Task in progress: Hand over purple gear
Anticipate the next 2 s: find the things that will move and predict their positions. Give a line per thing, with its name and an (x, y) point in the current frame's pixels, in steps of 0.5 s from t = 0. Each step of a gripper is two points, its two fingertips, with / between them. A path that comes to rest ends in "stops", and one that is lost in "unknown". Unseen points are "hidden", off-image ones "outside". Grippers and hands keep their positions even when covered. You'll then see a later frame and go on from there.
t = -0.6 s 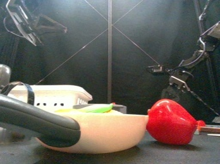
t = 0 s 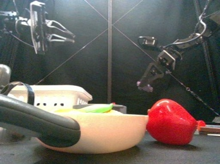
purple gear: (145, 87) (127, 77) (119, 77) (118, 76) (117, 75)
robot's left gripper: (72, 43)/(73, 30) (89, 60)/(96, 43) (109, 76)/(119, 59) (113, 81)/(122, 66) (116, 76)/(120, 69)
robot's right gripper: (140, 82)/(139, 85) (123, 72)/(122, 74) (114, 72)/(114, 74) (114, 71)/(113, 72) (114, 71)/(113, 72)

